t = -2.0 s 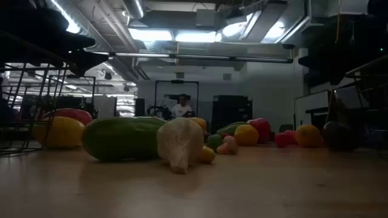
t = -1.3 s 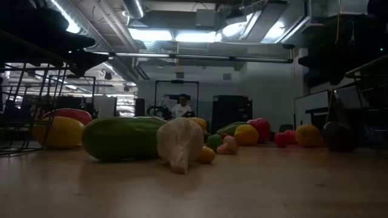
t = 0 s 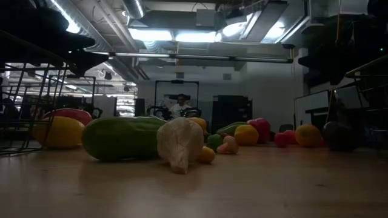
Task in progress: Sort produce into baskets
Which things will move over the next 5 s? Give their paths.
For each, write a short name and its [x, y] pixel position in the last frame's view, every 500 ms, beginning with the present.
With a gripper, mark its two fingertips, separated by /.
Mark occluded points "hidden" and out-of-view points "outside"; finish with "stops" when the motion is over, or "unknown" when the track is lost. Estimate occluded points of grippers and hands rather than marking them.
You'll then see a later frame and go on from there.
red-orange mango: [68, 124] [68, 124] [68, 124] [68, 124] [68, 124] [68, 124] [68, 124] [68, 124] [67, 123] [67, 123] [70, 114]
robot's left gripper: [108, 57]/[94, 43] [108, 62]/[98, 40] [110, 38]/[101, 13] [100, 67]/[104, 47] [80, 100]/[85, 86] [78, 111]/[79, 101] [80, 115]/[80, 105] [78, 117]/[78, 106] [78, 127]/[77, 116] stops

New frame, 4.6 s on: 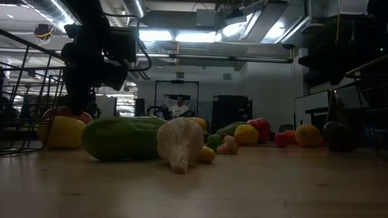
red-orange mango: [67, 123] [71, 111] [74, 100] [78, 88] [43, 42] [13, 24] [9, 63] [8, 105] [10, 104] [4, 92] [9, 117]
robot's left gripper: [78, 126]/[78, 117] [78, 125]/[77, 117] [84, 111]/[84, 101] [85, 85]/[85, 70] [64, 46]/[53, 17] [23, 36]/outside outside [2, 101]/outside [4, 100]/outside outside outside

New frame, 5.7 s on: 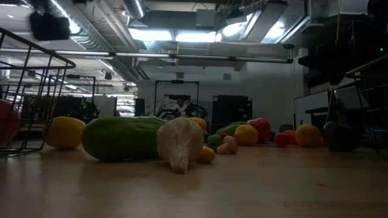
robot's left gripper: [72, 32]/outside [150, 35]/outside [169, 58]/[182, 31] [152, 90]/[172, 75] [141, 106]/[164, 97] [139, 120]/[163, 115] [136, 127]/[160, 124] [137, 126]/[159, 125] [147, 125]/[164, 124] [149, 125]/[163, 124] [153, 126]/[165, 120]

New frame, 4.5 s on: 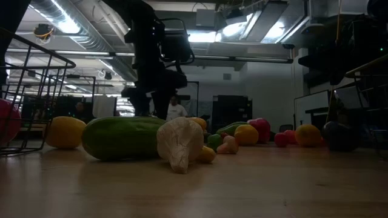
dark red round fruit: hidden hidden hidden hidden hidden [138, 129] [141, 128] [141, 129] hidden hidden [131, 78]
robot's left gripper: [149, 125]/[163, 124] [153, 126]/[165, 120] [157, 125]/[165, 117] [151, 125]/[155, 117] [153, 125]/[154, 113] [139, 124]/[129, 104] [146, 126]/[139, 113] [149, 127]/[142, 119] [145, 127]/[139, 121] [144, 126]/[140, 121] [145, 100]/[141, 93]

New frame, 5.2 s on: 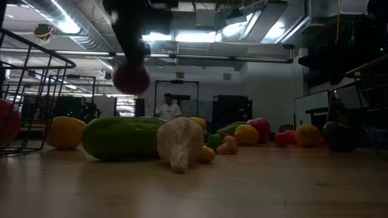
dark red round fruit: [131, 78] [64, 18] [1, 6] hidden hidden hidden hidden hidden hidden hidden hidden
robot's left gripper: [138, 75]/[133, 64] [75, 24]/outside outside outside outside outside outside [26, 18]/outside [110, 17]/outside [136, 33]/[135, 17] [137, 75]/[134, 60]

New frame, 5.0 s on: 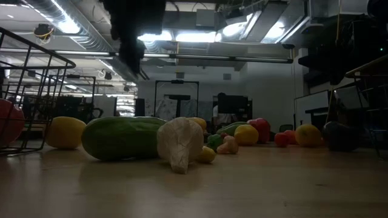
robot's left gripper: [137, 75]/[134, 60] [103, 103]/[96, 88] [93, 118]/[79, 104] [91, 129]/[76, 118] [90, 129]/[74, 118] [94, 130]/[75, 122] [96, 129]/[80, 123] [87, 118]/[73, 109] [71, 110]/[70, 101] [77, 112]/[89, 108] [75, 115]/[89, 114]

